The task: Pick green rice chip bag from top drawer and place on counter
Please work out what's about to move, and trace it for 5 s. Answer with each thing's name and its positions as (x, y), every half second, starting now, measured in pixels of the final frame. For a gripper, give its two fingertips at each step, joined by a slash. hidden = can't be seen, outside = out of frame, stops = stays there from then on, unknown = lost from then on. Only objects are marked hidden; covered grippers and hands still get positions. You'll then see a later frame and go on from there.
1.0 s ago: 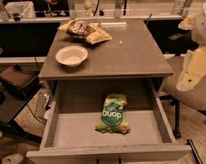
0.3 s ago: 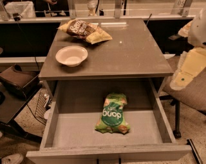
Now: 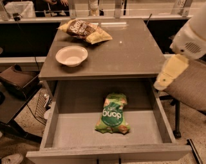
green rice chip bag: (113, 114) (113, 114) (113, 114) (113, 114) (113, 114) (113, 114) (113, 114) (113, 114) (111, 115) (108, 117) (107, 117)
robot gripper: (158, 88)/(156, 85) (141, 101)/(140, 97) (136, 109)/(135, 105) (132, 111)/(131, 107) (119, 118)/(120, 113) (112, 119)/(113, 114) (104, 119)/(107, 114) (98, 119)/(102, 115) (96, 118)/(101, 115) (97, 117)/(101, 116) (99, 117)/(101, 115)

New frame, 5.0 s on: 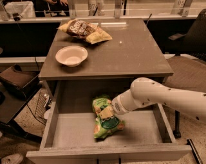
green rice chip bag: (107, 117) (109, 113) (122, 102) (143, 87) (151, 59) (147, 33) (131, 17) (131, 19) (136, 21) (137, 22) (138, 25)
robot gripper: (99, 117)/(101, 115) (102, 112)/(105, 111) (115, 101)/(117, 100) (136, 84)/(138, 83) (144, 55)/(145, 55) (138, 29)/(140, 30) (123, 15)/(125, 16) (124, 16)/(125, 18) (129, 19)/(130, 20) (131, 20)/(132, 22) (132, 24)/(134, 25)

